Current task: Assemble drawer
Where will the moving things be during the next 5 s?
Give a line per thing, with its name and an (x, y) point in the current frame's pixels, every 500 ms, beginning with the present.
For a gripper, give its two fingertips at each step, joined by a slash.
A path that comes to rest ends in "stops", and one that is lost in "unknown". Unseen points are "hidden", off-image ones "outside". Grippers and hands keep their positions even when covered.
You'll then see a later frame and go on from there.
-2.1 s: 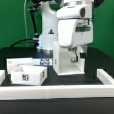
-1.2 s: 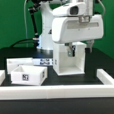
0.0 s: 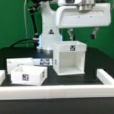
white drawer housing: (70, 58) (70, 58) (70, 58) (69, 58) (69, 58) (69, 58) (71, 61) (73, 65) (74, 68) (75, 67) (79, 66)
gripper: (75, 39)/(92, 38) (75, 38)/(92, 37) (74, 45)/(89, 44) (76, 48)/(87, 47) (81, 48)/(83, 48) (81, 48)/(82, 48) (84, 50)/(85, 50) (88, 55)/(89, 55) (89, 57)/(90, 57) (91, 56)/(92, 56) (92, 55)/(94, 55)

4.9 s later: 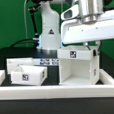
white drawer housing: (79, 66) (82, 66) (85, 66) (92, 68) stops
gripper: (93, 55)/(94, 55) (93, 54)/(94, 54) (90, 54)/(91, 54) (94, 58)/(95, 58) (94, 59)/(95, 59) (87, 51)/(100, 50) (82, 45)/(101, 42) (75, 46)/(95, 43) (68, 48)/(89, 44) (44, 51)/(64, 49) (38, 52)/(58, 50)

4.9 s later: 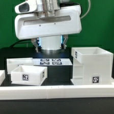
white drawer with knob: (29, 75) (29, 75) (29, 75) (29, 75) (29, 75) (26, 75) (26, 76) (27, 73) (30, 73) (41, 75) (48, 76)
gripper: (40, 51)/(60, 49) (31, 61)/(50, 60) (30, 65)/(48, 65) (32, 74)/(50, 74) (31, 77)/(49, 77) (38, 77)/(42, 77) (40, 77)/(41, 77) (39, 72)/(40, 72) (41, 73)/(42, 73) (45, 73)/(46, 73) (48, 73)/(48, 73)

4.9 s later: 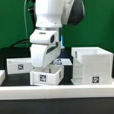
white drawer with knob: (47, 76) (52, 77) (57, 78) (61, 79) (64, 79) (67, 79) (71, 79) stops
gripper: (47, 73)/(48, 73) (48, 73)/(48, 73) (49, 75)/(49, 74) (53, 77)/(53, 76) (55, 77)/(54, 77) (58, 77)/(57, 77) (61, 78)/(61, 77) (62, 78)/(61, 76) (64, 76)/(61, 70) (56, 69)/(53, 63) (48, 73)/(46, 66)

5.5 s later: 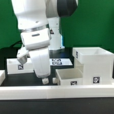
white drawer with knob: (71, 80) (71, 80) (74, 80) (78, 80) (79, 80) (79, 80) (79, 80) (80, 80) (82, 80) (84, 80) (85, 80)
gripper: (45, 82)/(43, 74) (54, 85)/(50, 76) (56, 85)/(53, 76) (62, 85)/(58, 76) (63, 85)/(60, 76) (64, 85)/(60, 76) (64, 85)/(60, 76) (64, 85)/(59, 77) (64, 83)/(60, 76) (69, 83)/(65, 76) (71, 83)/(66, 77)

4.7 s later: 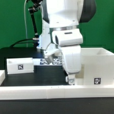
white drawer with knob: (85, 80) (86, 80) (90, 79) stops
gripper: (71, 83)/(67, 76) (71, 84)/(67, 77) (77, 84)/(72, 77) (55, 84)/(54, 77) (41, 73)/(42, 68) (35, 67)/(38, 62) (32, 67)/(41, 62) (25, 60)/(39, 57) (26, 58)/(42, 56) (23, 59)/(38, 57) (23, 65)/(38, 64)

